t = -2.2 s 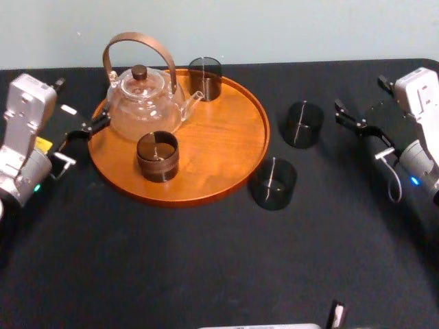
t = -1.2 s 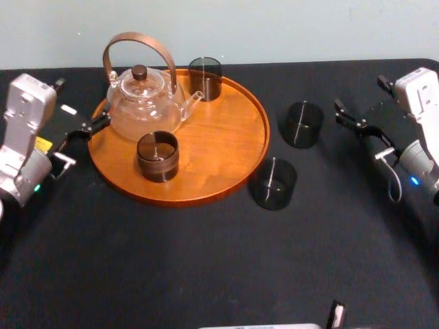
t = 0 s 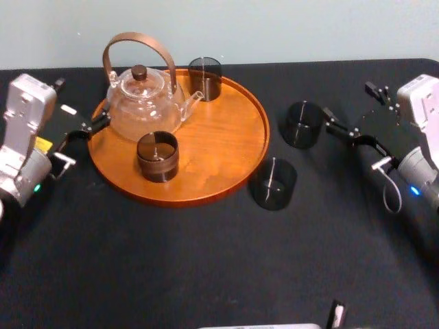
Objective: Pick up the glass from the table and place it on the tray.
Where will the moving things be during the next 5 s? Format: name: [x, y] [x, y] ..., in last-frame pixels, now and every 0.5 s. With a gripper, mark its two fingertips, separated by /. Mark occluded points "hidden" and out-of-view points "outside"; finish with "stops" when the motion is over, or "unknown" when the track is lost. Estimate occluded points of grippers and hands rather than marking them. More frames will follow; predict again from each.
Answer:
robot's right gripper: [327, 114]/[366, 91] [316, 133]/[353, 108] [302, 148]/[339, 120] [282, 165]/[317, 135] [269, 178]/[301, 148] [267, 188]/[299, 158] [268, 193]/[300, 163] [267, 197]/[299, 169] [269, 201]/[300, 174] [266, 201]/[297, 175] [259, 195]/[288, 169]

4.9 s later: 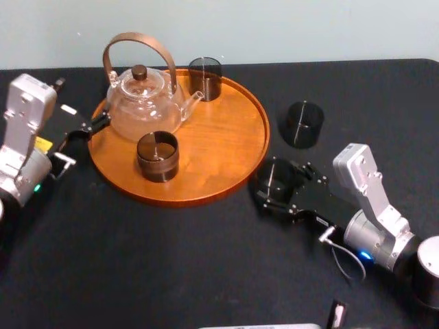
dark tinted glass: [273, 184] [272, 181] [271, 180] [272, 177] [275, 172] [267, 160] [248, 150] [233, 144] [224, 145] [221, 147] [220, 150]
robot's right gripper: [260, 196]/[289, 170] [252, 191]/[281, 165] [251, 190]/[279, 165] [253, 189]/[279, 166] [256, 183]/[283, 159] [249, 170]/[275, 145] [230, 161]/[255, 135] [215, 155]/[239, 130] [205, 157]/[228, 131] [202, 159]/[225, 134] [202, 161]/[225, 136]

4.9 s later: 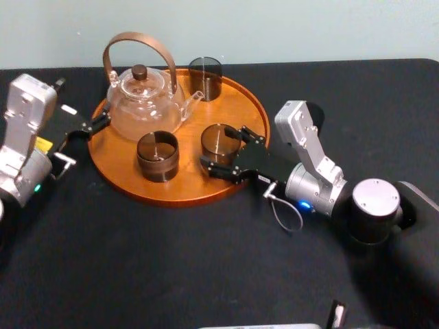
robot's right gripper: [202, 160]/[225, 135] [202, 161]/[225, 137] [203, 162]/[228, 136] [211, 169]/[236, 142] [228, 180]/[256, 153] [263, 179]/[294, 155] [292, 167]/[325, 149] [301, 156]/[334, 139] [304, 146]/[336, 131] [299, 136]/[331, 121] [290, 131]/[321, 115]

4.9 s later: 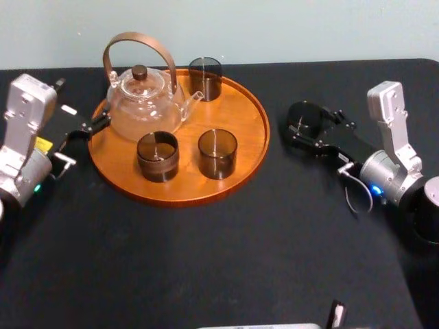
dark tinted glass: [303, 125] [303, 125] [303, 125] [302, 124] [302, 123] [302, 123] [299, 116] [283, 109] [265, 102] [253, 101] [248, 102]
robot's right gripper: [291, 131]/[322, 115] [288, 131]/[318, 116] [284, 129]/[313, 113] [282, 128]/[312, 112] [284, 127]/[311, 113] [284, 127]/[310, 113] [281, 121]/[307, 106] [266, 113]/[292, 95] [247, 109]/[270, 88] [236, 108]/[257, 88] [228, 110]/[249, 89]

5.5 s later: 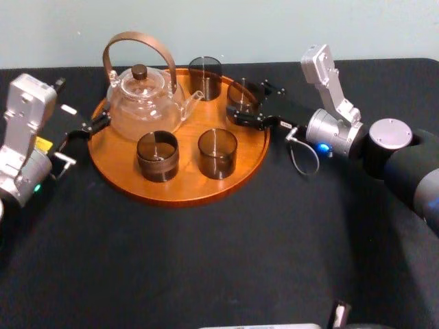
dark tinted glass: [244, 103] [244, 103] [244, 103] [244, 109] stops
robot's right gripper: [228, 109]/[249, 89] [228, 109]/[249, 89] [229, 109]/[249, 89] [228, 111]/[250, 88] [230, 112]/[252, 88] [238, 107]/[262, 82] [253, 104]/[279, 78] [274, 105]/[303, 80] [305, 108]/[336, 86] [320, 110]/[353, 91] [325, 114]/[360, 95]

